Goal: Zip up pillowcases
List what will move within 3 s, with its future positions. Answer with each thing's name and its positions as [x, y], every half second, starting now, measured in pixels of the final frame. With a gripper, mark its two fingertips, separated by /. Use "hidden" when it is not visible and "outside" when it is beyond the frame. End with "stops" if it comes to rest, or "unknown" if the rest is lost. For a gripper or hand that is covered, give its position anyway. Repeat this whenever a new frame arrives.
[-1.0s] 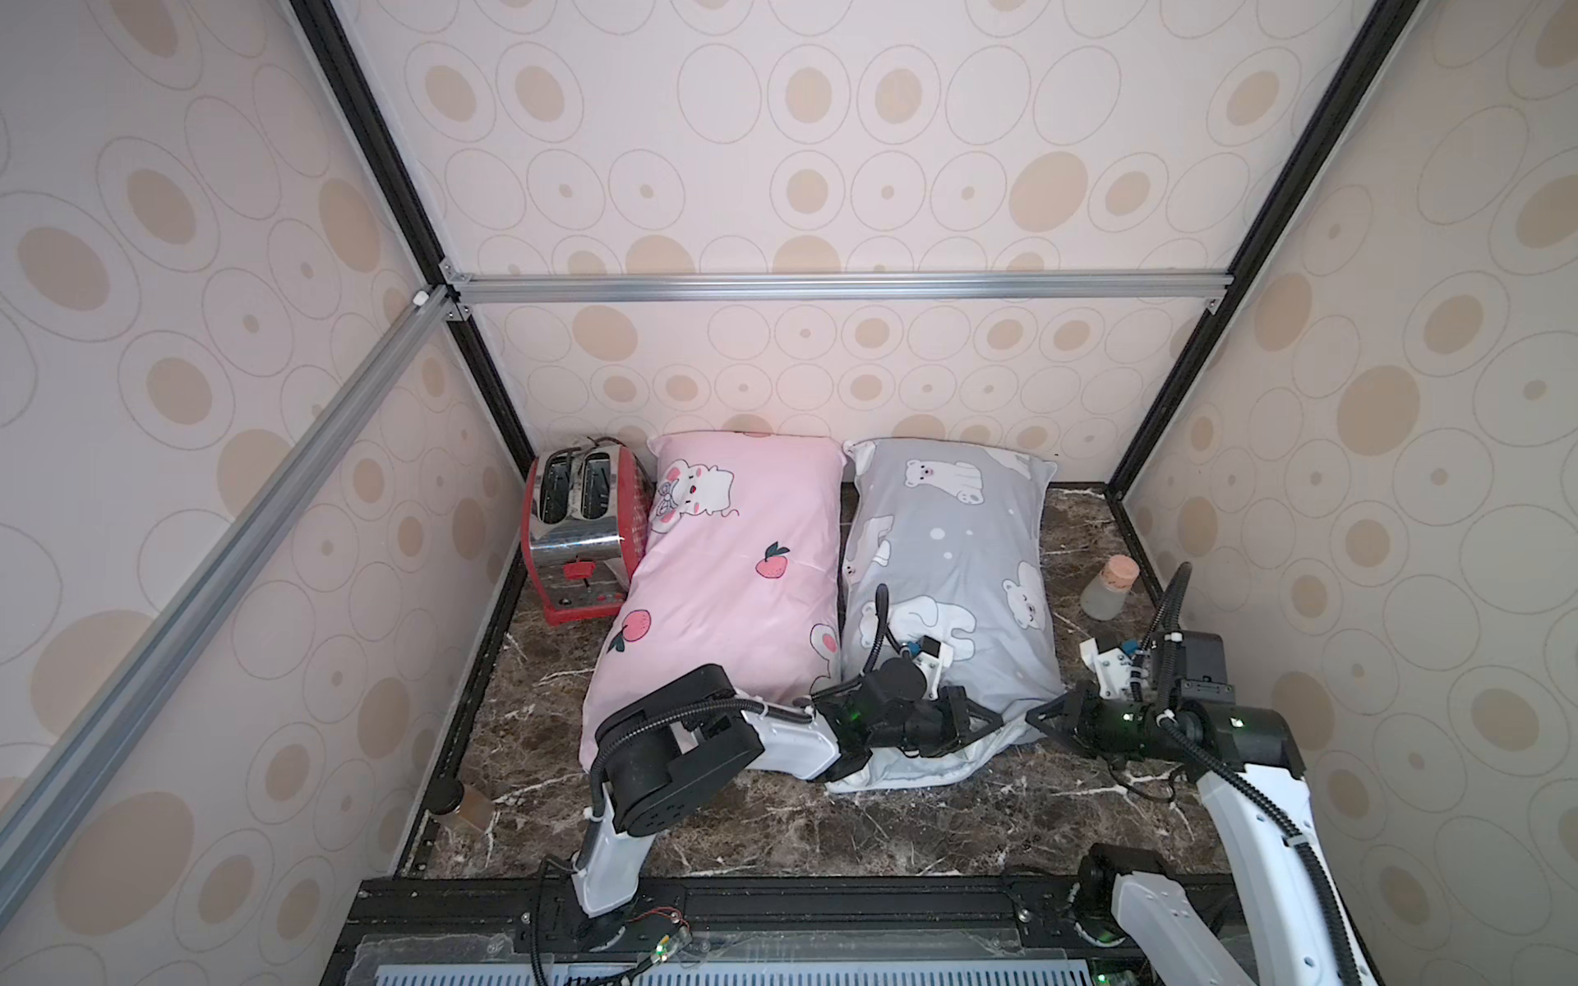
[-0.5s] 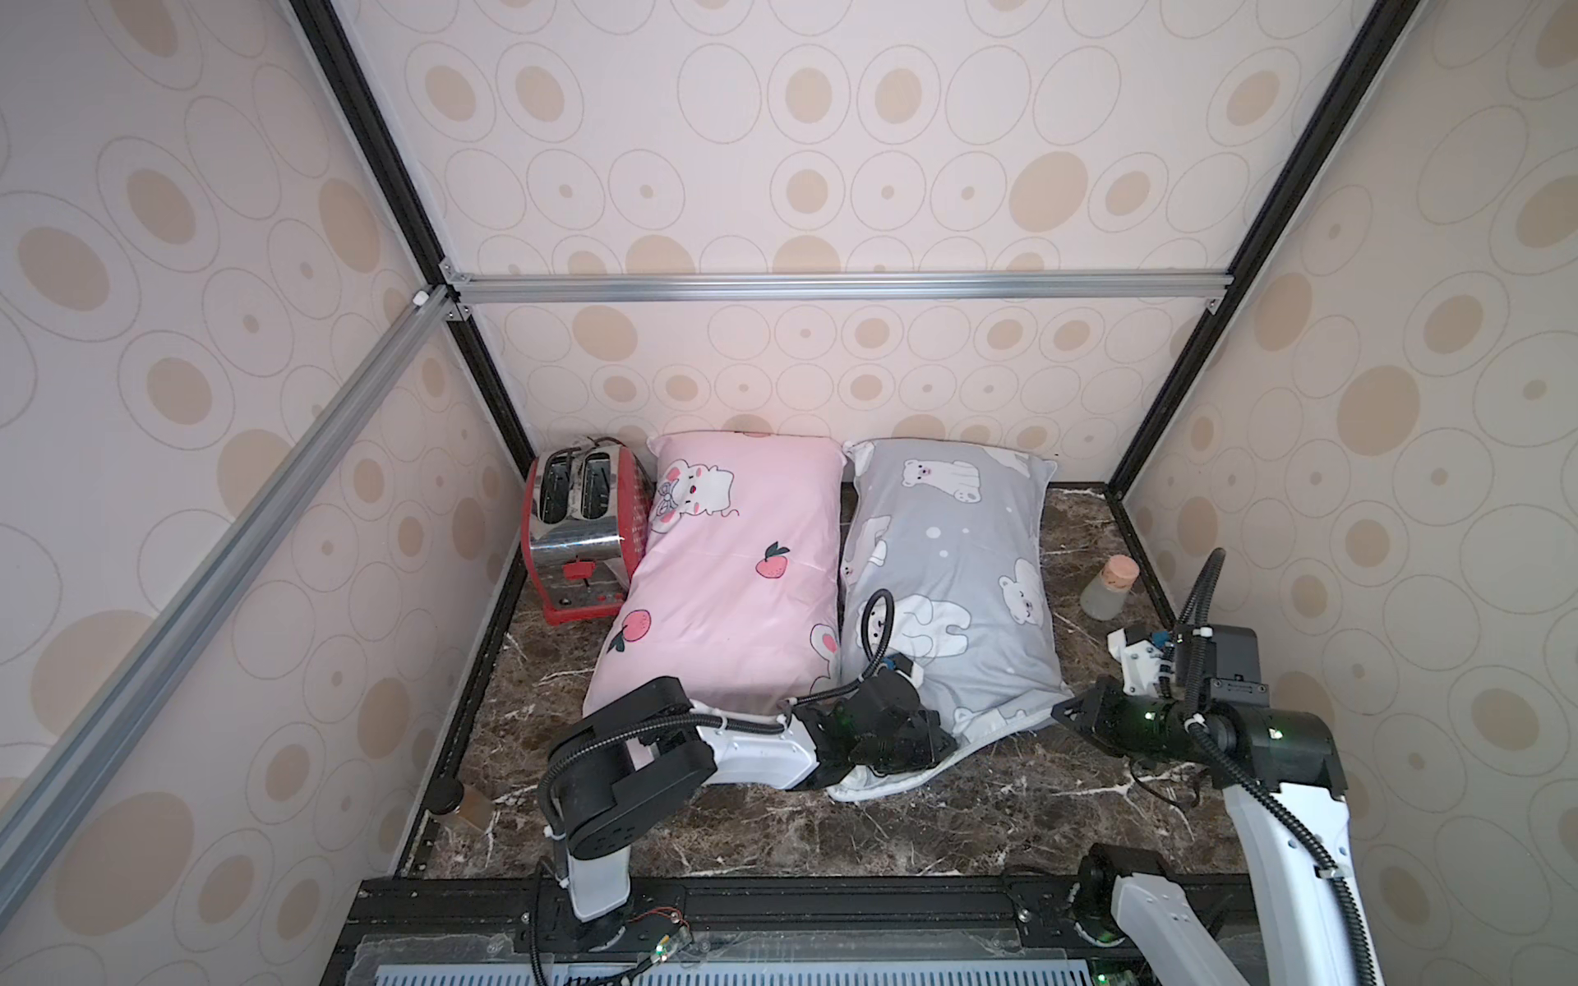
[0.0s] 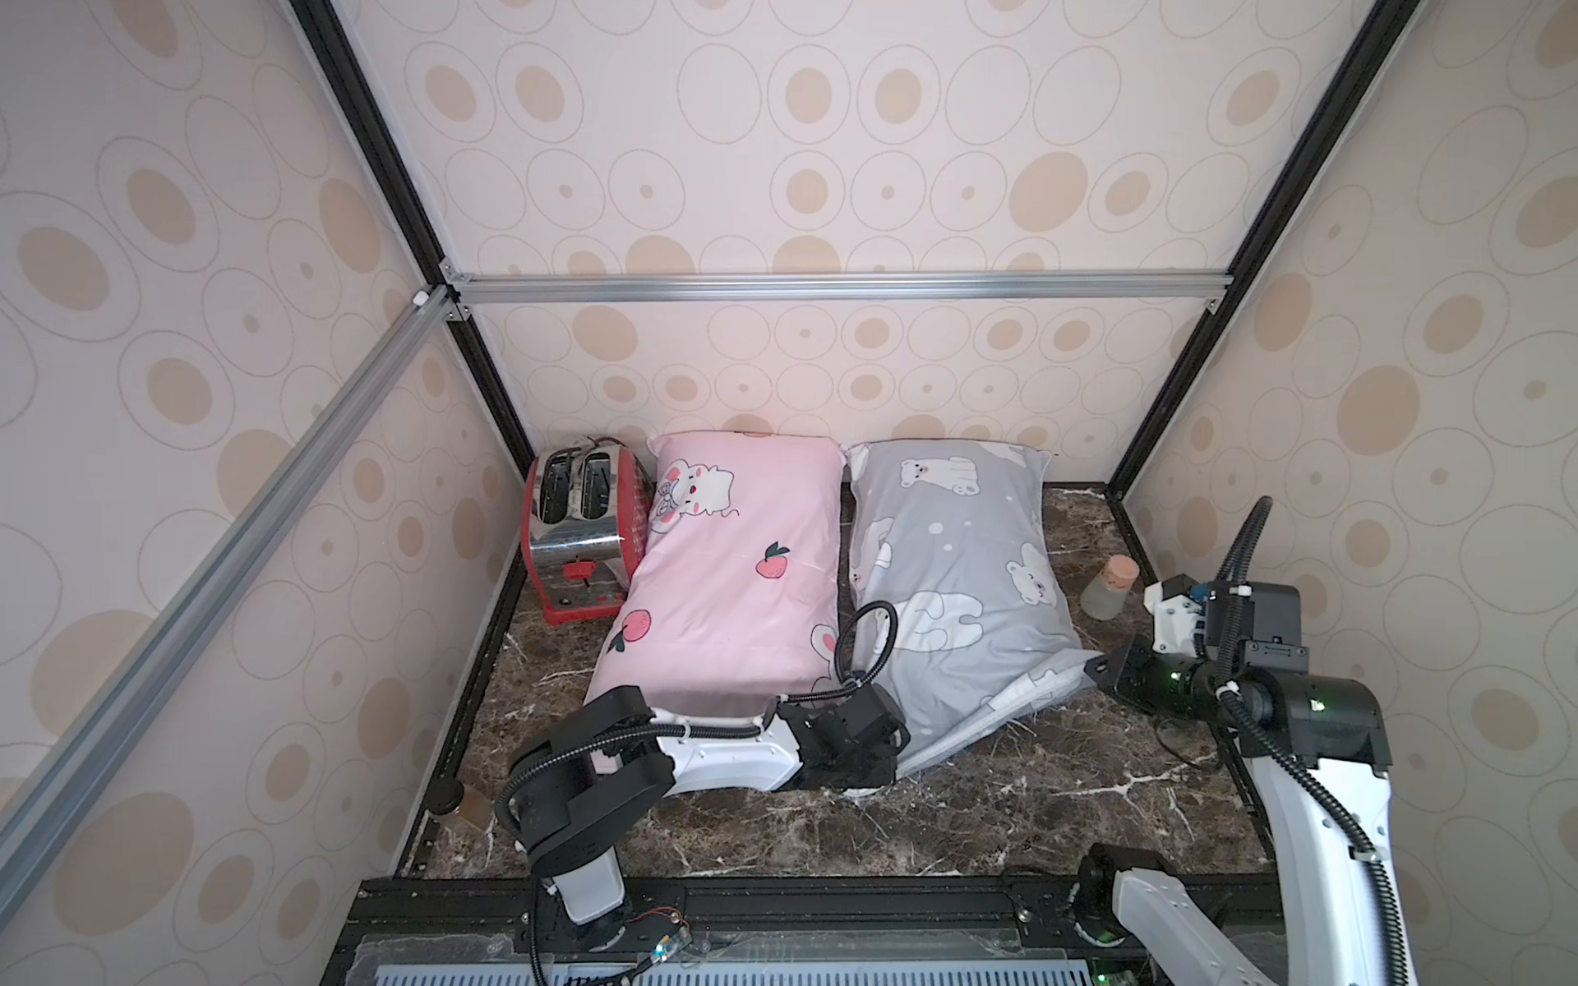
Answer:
left gripper: [900, 762]/[893, 769] [877, 764]/[870, 771] [855, 666]/[848, 701] [691, 621]/[709, 634] [642, 612]/[664, 626] [630, 607]/[654, 622] [629, 606]/[653, 621]
right gripper: [1087, 670]/[1087, 663] [1106, 673]/[1106, 663] [1050, 653]/[1050, 634] [996, 652]/[998, 624] [989, 642]/[993, 615] stops

